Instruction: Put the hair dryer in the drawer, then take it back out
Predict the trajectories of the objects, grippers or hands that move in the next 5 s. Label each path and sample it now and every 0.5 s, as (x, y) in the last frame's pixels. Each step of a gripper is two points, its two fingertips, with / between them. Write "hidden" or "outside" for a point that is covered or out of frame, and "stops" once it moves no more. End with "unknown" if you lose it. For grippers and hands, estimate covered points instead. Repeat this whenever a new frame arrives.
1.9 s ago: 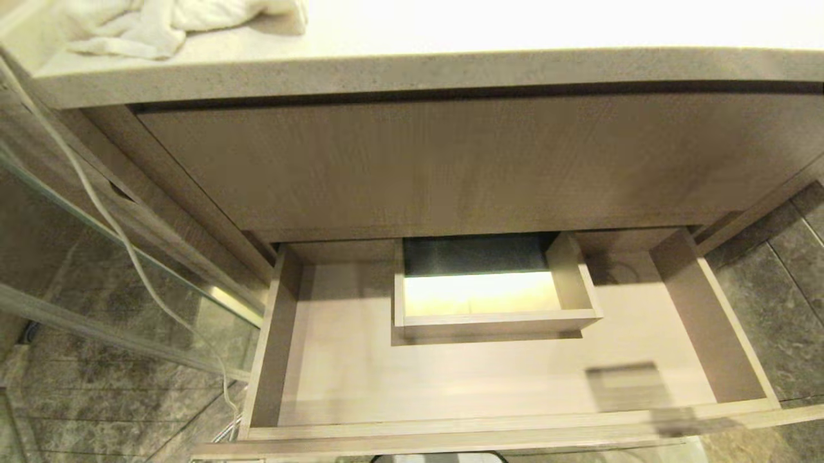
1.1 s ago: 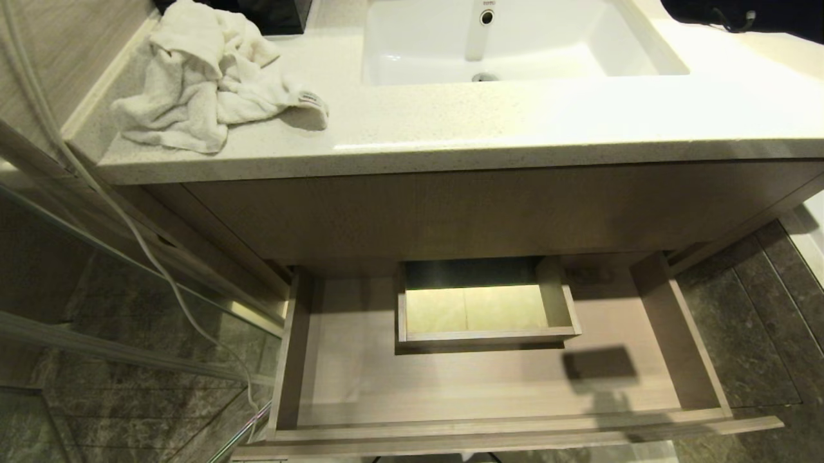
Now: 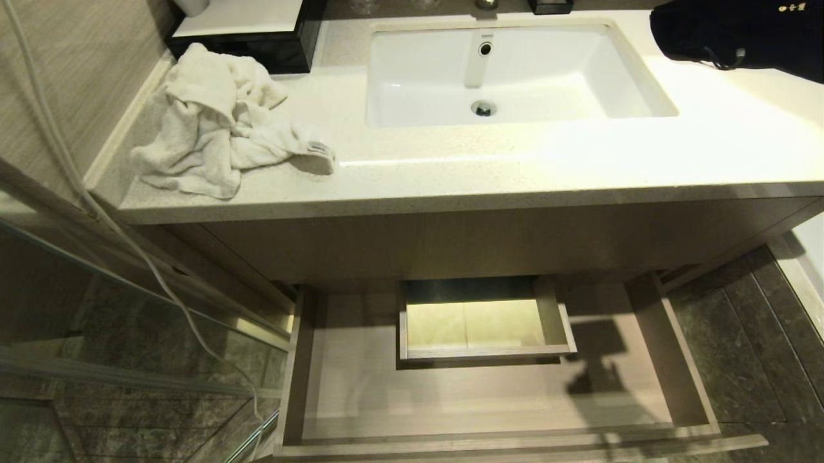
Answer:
white hair dryer: hidden hidden (819, 49) (807, 81) (792, 112) (792, 114) (792, 114) (792, 114) (785, 109) (761, 90) (738, 68)
light wooden drawer: (492, 374) (497, 402) (497, 417) (497, 417) (497, 417) (497, 417) (497, 417) (497, 417) (496, 410) (492, 384) (489, 355)
robot's right gripper: outside outside outside (817, 99)/outside (778, 127)/(818, 104) (808, 102)/outside outside outside outside outside outside

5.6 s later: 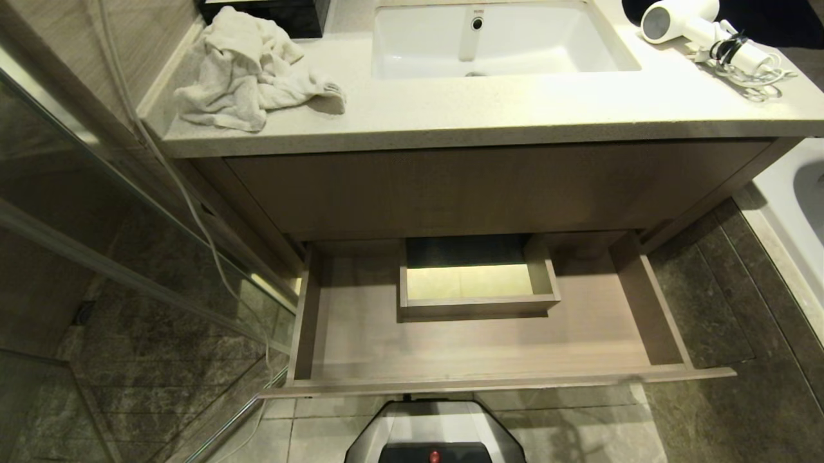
white hair dryer: (711, 41) (729, 25) (754, 5) hidden hidden hidden hidden hidden hidden hidden hidden
light wooden drawer: (484, 320) (486, 315) (490, 308) (495, 307) (499, 317) (503, 327) (507, 333) stops

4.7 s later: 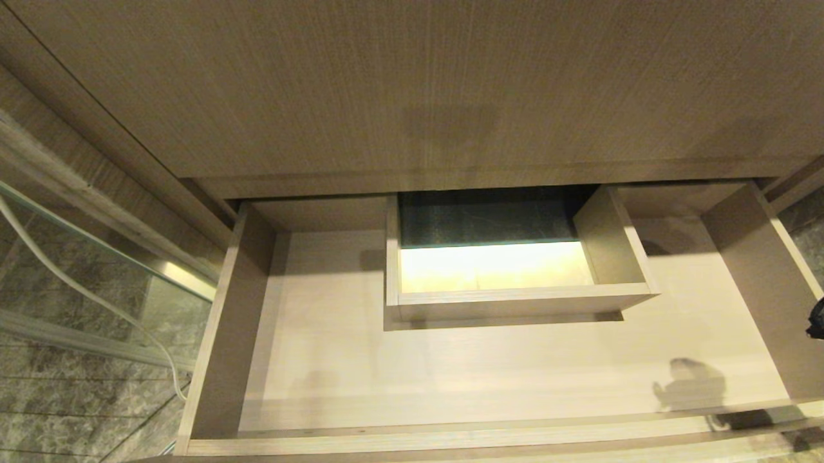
light wooden drawer: (510, 334) (510, 334) (510, 334) (508, 326) (499, 257) (497, 216) stops
robot's right gripper: outside outside outside outside (754, 283)/(756, 282) (738, 246)/(739, 245) (761, 256)/(763, 255) outside outside outside outside

